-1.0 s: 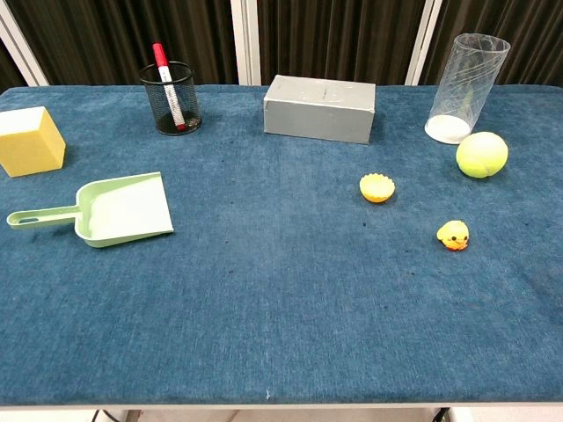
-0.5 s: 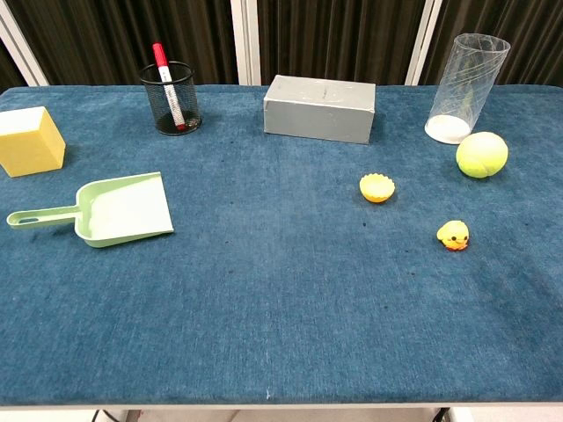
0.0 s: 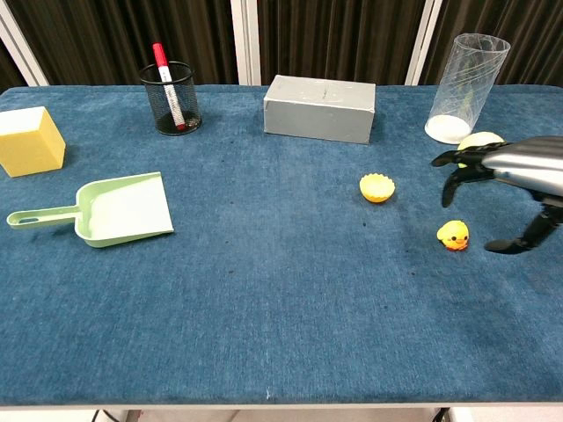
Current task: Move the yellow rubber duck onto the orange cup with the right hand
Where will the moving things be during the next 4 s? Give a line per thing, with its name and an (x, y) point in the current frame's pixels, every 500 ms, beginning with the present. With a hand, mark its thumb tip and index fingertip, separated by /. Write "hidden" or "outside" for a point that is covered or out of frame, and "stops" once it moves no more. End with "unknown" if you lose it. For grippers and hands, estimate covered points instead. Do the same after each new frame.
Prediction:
yellow rubber duck: (453, 236) (453, 236) (453, 236) (450, 228) (431, 190) (390, 173) (379, 178) stops
right robot hand: (486, 246)/(445, 205) (478, 244)/(448, 215) (468, 242)/(449, 222) (461, 237)/(443, 216) (443, 200)/(426, 178) (398, 180)/(385, 162) (389, 180)/(374, 162) (457, 155)/(433, 111) (553, 119)/(523, 37)

